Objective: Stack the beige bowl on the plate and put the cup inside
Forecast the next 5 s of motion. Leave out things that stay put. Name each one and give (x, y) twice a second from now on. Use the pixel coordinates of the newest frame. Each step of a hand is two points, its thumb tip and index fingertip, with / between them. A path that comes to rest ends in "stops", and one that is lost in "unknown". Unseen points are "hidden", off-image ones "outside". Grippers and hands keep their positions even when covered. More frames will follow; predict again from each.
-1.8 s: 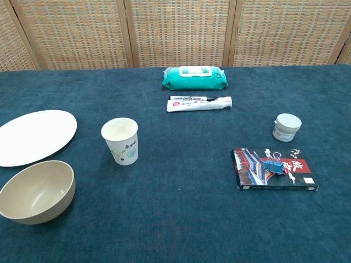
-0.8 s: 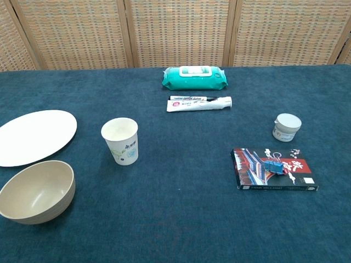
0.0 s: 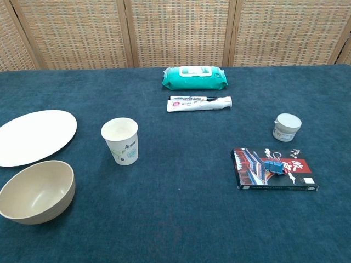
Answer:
beige bowl: (37, 192) (37, 192) (37, 192) (37, 192) (37, 192) (36, 184) (23, 148) (10, 125) (10, 120) (15, 126) (17, 129)
five-fingered robot hand: outside outside outside (0, 210)/(3, 197) (0, 214)/(10, 203) (5, 205)/(7, 201) outside outside outside (0, 144)/(0, 140) (0, 129)/(6, 112)

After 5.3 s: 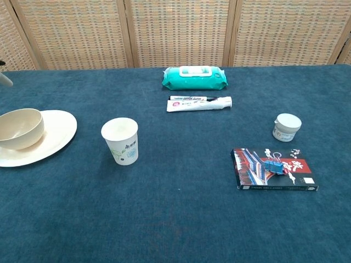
white paper cup: (121, 141) (121, 141) (121, 141) (121, 141) (121, 141) (121, 140) (104, 121) (50, 93) (5, 90) (2, 112) (6, 118)
five-fingered robot hand: (0, 115)/(12, 85) (43, 106)/(57, 80) (83, 132)/(91, 118) (95, 140)/(101, 132) (103, 141)/(107, 136) (108, 141)/(110, 137) (90, 120)/(92, 117) outside outside outside outside

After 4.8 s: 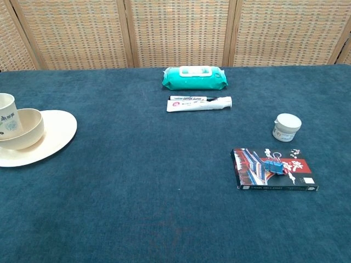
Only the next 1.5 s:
white paper cup: (4, 116) (10, 120) (13, 122) (14, 123)

